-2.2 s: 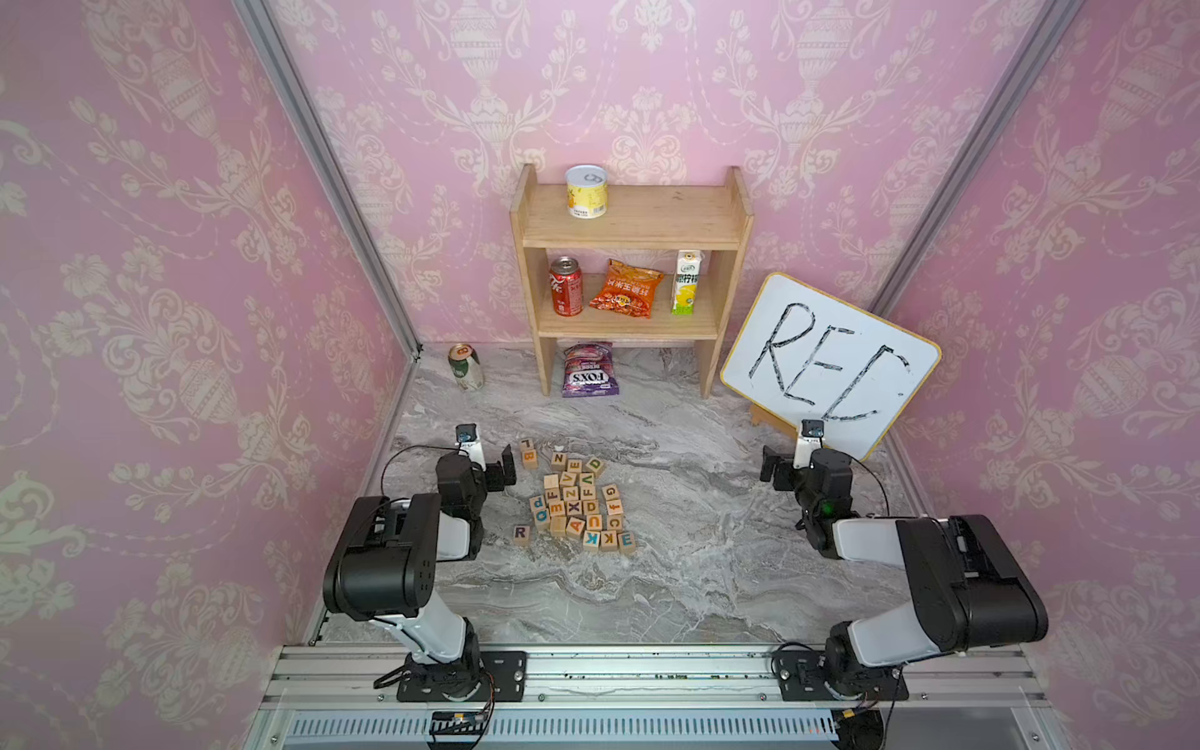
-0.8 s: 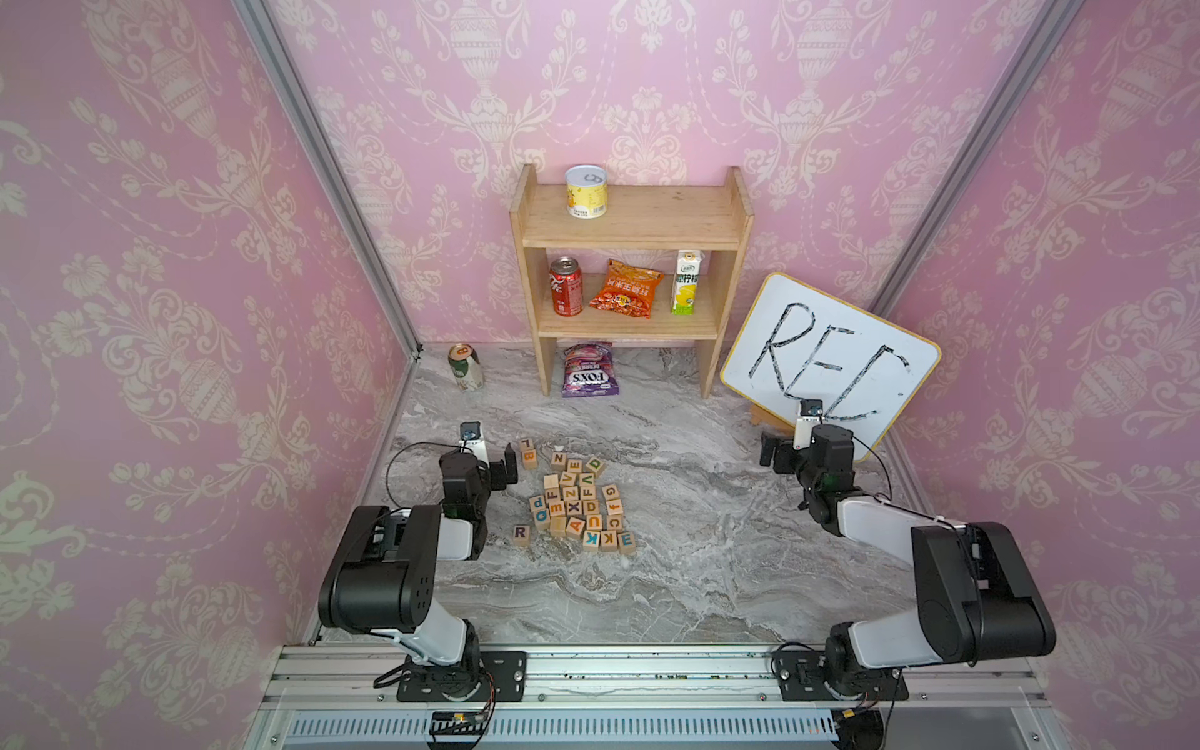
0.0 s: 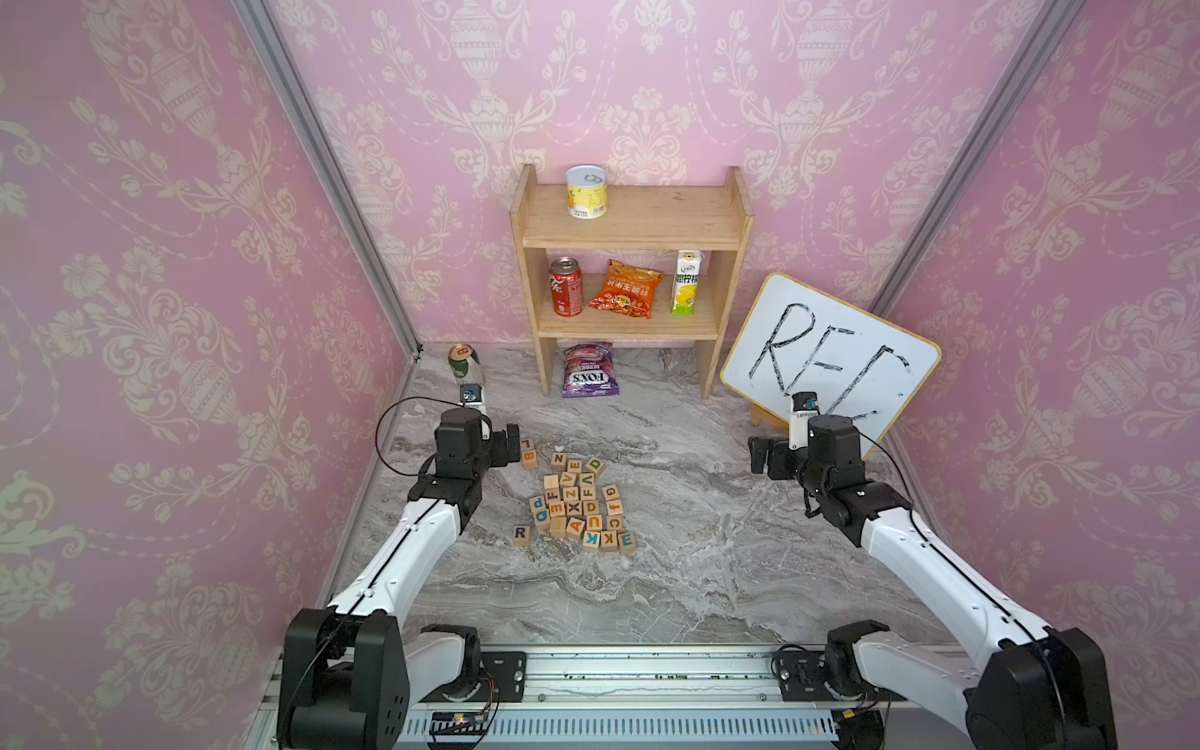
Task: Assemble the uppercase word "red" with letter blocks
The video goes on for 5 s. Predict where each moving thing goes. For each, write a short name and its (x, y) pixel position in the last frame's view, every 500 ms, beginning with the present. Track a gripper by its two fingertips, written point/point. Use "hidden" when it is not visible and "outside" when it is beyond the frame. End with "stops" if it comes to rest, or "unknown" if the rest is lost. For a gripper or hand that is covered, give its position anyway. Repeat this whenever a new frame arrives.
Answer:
robot's left gripper: (463, 430)/(512, 427) (469, 465)/(519, 457) (465, 495)/(517, 484) (474, 512)/(524, 500) (490, 523)/(529, 511) (497, 536)/(530, 525) (505, 537)/(533, 527) (514, 538)/(530, 532) (512, 534)/(527, 530) (519, 506)/(535, 503) (552, 477)/(567, 475)
robot's right gripper: (749, 440)/(797, 439) (721, 463)/(768, 456) (686, 479)/(731, 465) (650, 511)/(695, 488) (641, 513)/(687, 489) (639, 511)/(685, 487) (634, 506)/(681, 482) (634, 505)/(681, 482) (635, 504)/(682, 480) (635, 497)/(681, 474) (639, 481)/(686, 459)

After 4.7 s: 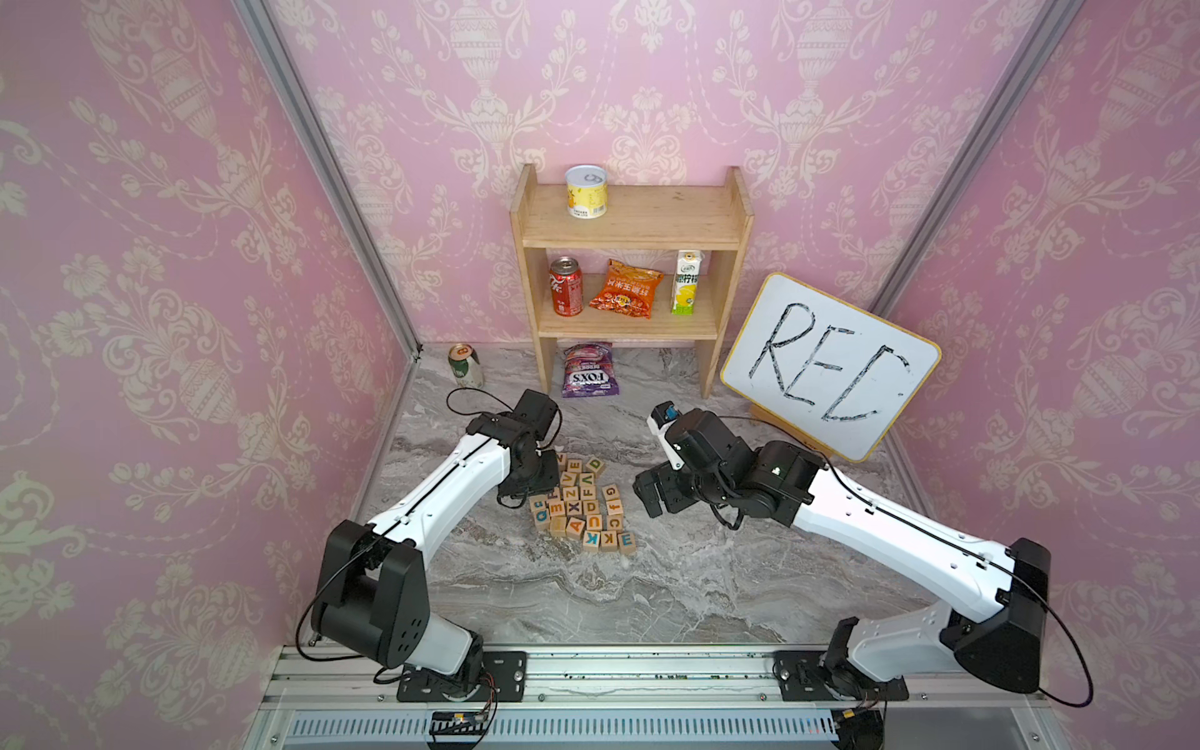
wooden letter block R: hidden hidden hidden (641, 465) hidden (672, 469) stops
robot's left gripper: (532, 490)/(548, 488) (568, 466)/(584, 465) (606, 456)/(621, 456) (628, 463)/(643, 462) (648, 470)/(662, 468) (666, 466)/(679, 464) (664, 470)/(686, 467) (655, 471)/(698, 465) (636, 479)/(680, 476) (614, 497)/(660, 494) (619, 518)/(647, 517)
robot's right gripper: (635, 487)/(682, 465) (646, 482)/(693, 460) (668, 479)/(715, 461) (688, 483)/(735, 470) (700, 492)/(747, 482) (703, 498)/(749, 489) (709, 501)/(756, 494) (706, 499)/(753, 492) (702, 495)/(749, 491) (687, 510)/(733, 503) (686, 529)/(734, 522)

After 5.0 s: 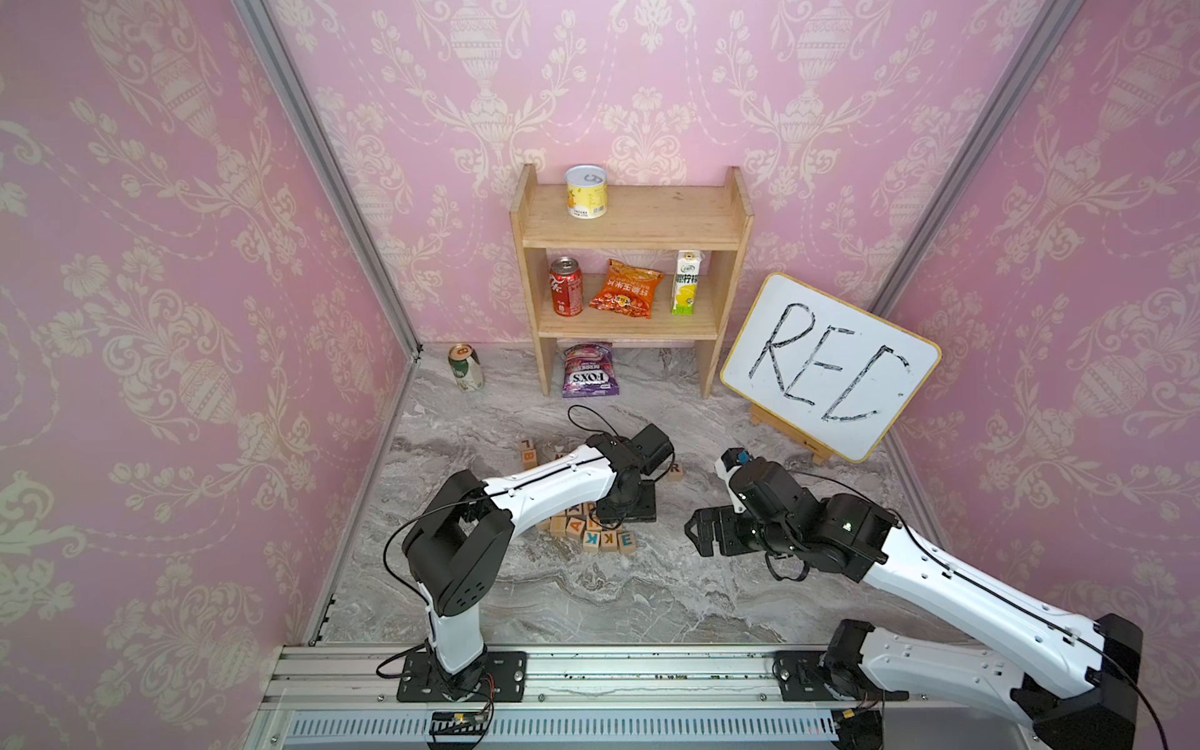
wooden letter block E: (628, 542) (628, 542) hidden hidden hidden hidden hidden hidden hidden (701, 469) (702, 470)
robot's left gripper: (619, 518)/(647, 517) (619, 536)/(635, 534) (617, 550)/(638, 548) (620, 548)/(646, 545) (628, 544)/(645, 542) (640, 532)/(655, 531) (656, 502)/(671, 501) (673, 475)/(687, 474) (690, 461)/(704, 460) (691, 467)/(705, 467) (694, 472)/(708, 472)
robot's right gripper: (686, 529)/(734, 522) (682, 543)/(731, 534) (684, 548)/(734, 539) (692, 549)/(743, 540) (693, 549)/(744, 537) (694, 535)/(745, 524) (696, 516)/(746, 505) (699, 505)/(749, 495) (709, 495)/(758, 488) stops

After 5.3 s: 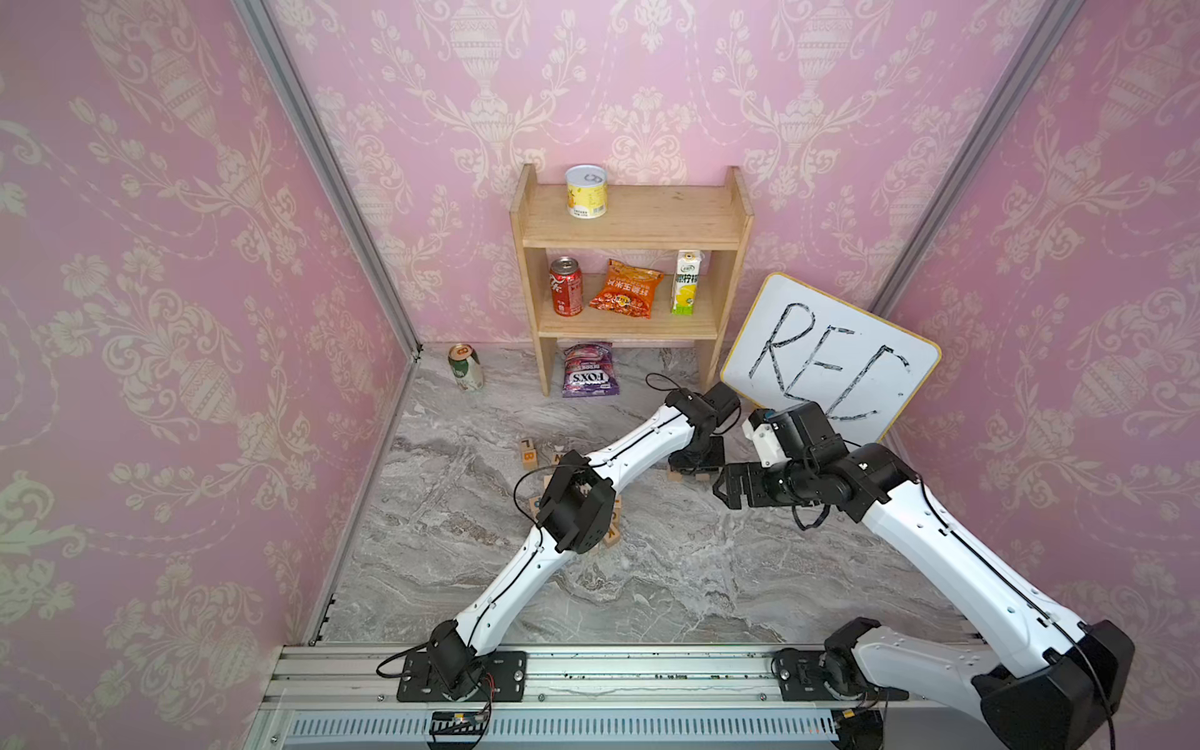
robot's left gripper: (695, 472)/(709, 471) (695, 471)/(714, 469) (696, 471)/(719, 469) (698, 472)/(720, 469) (684, 479)/(722, 476) (674, 490)/(714, 488) (650, 464)/(679, 467) (651, 461)/(680, 466) (655, 464)/(679, 469) (661, 467)/(675, 470) (669, 468)/(683, 468)

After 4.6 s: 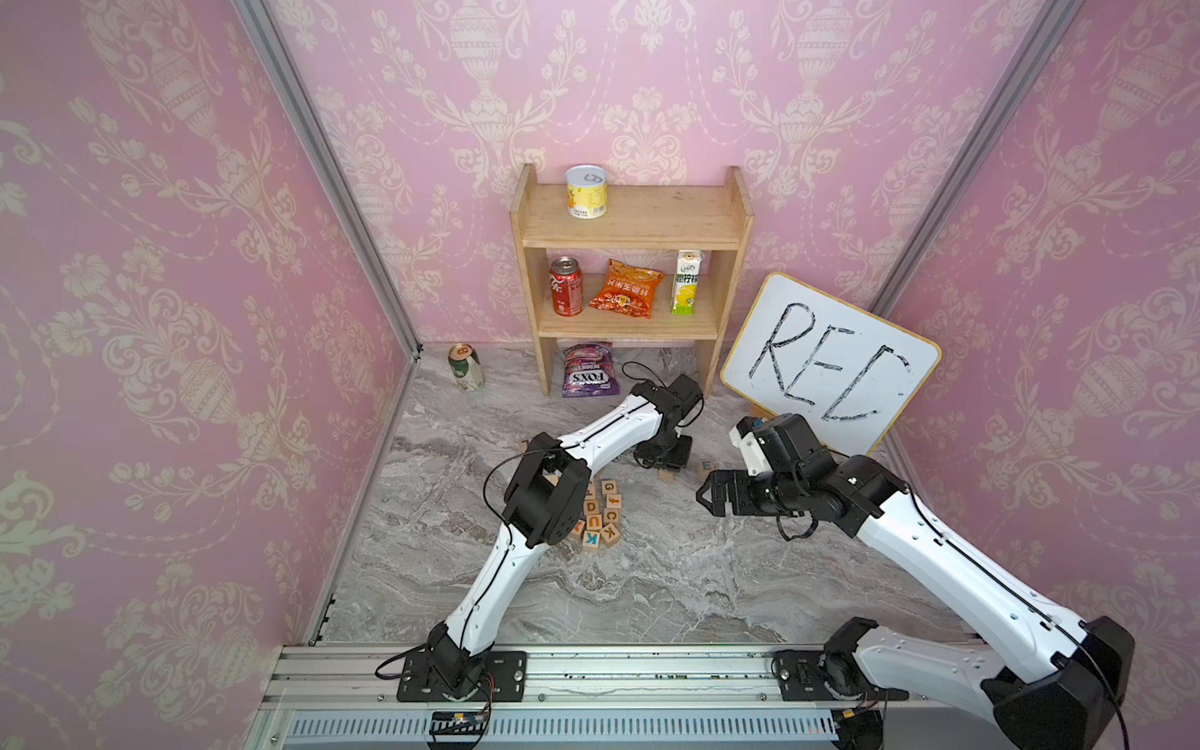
robot's left gripper: (662, 467)/(676, 470) (669, 468)/(683, 468) (674, 466)/(690, 464) (666, 467)/(694, 463) (648, 438)/(689, 429) (630, 418)/(674, 410) (593, 432)/(640, 422) (551, 447)/(598, 432) (521, 462)/(569, 444) (499, 480)/(547, 459) (492, 492)/(541, 470)
robot's right gripper: (697, 496)/(743, 496) (698, 497)/(743, 495) (702, 498)/(748, 496) (703, 499)/(749, 496) (701, 501)/(747, 497) (681, 491)/(724, 485) (647, 479)/(687, 469) (620, 484)/(659, 472) (599, 468)/(628, 458) (592, 466)/(615, 458) (586, 470)/(610, 461)

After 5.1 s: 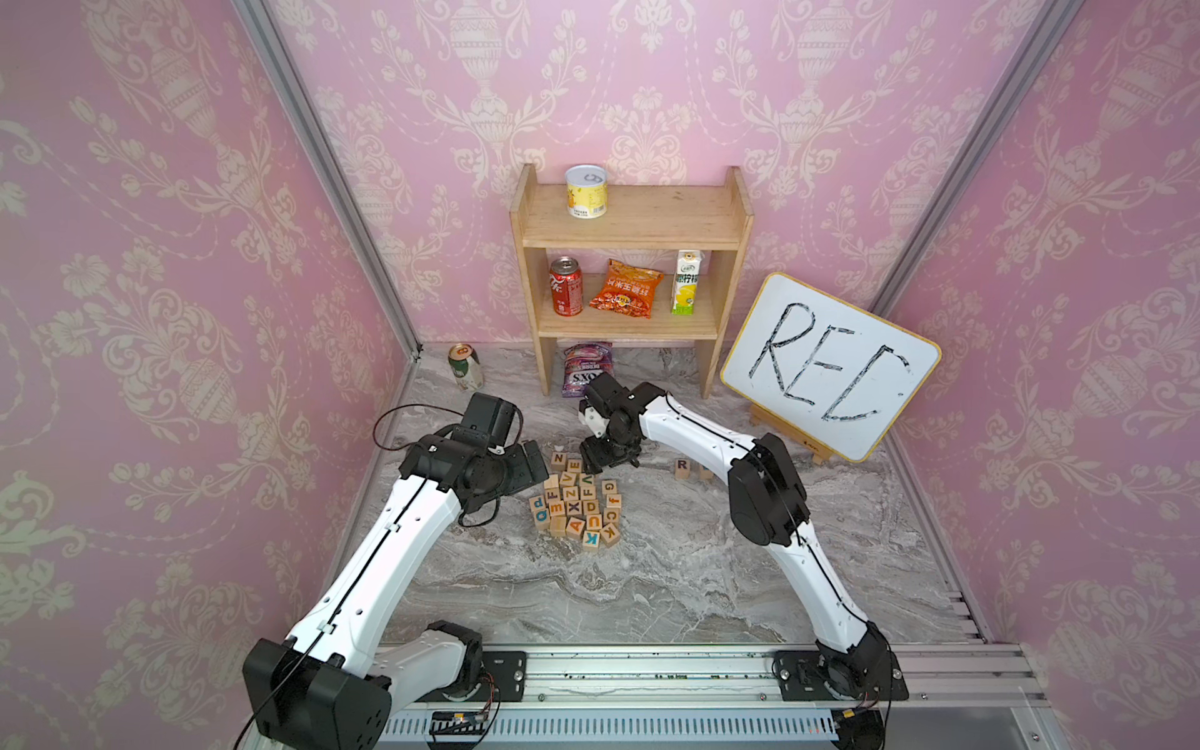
robot's left gripper: (491, 492)/(540, 470) (490, 493)/(540, 472) (490, 494)/(540, 471) (493, 493)/(543, 475) (508, 486)/(556, 470) (543, 476)/(590, 469) (579, 462)/(624, 462) (609, 456)/(653, 459) (640, 456)/(682, 463) (665, 462)/(707, 473) (674, 464)/(716, 477)
robot's right gripper: (586, 471)/(610, 461) (594, 465)/(613, 457) (601, 462)/(612, 458) (604, 463)/(616, 458) (606, 456)/(618, 452) (616, 456)/(628, 452) (639, 448)/(652, 445) (663, 449)/(676, 447) (700, 454)/(714, 453) (726, 456)/(739, 457) (729, 455)/(743, 456)

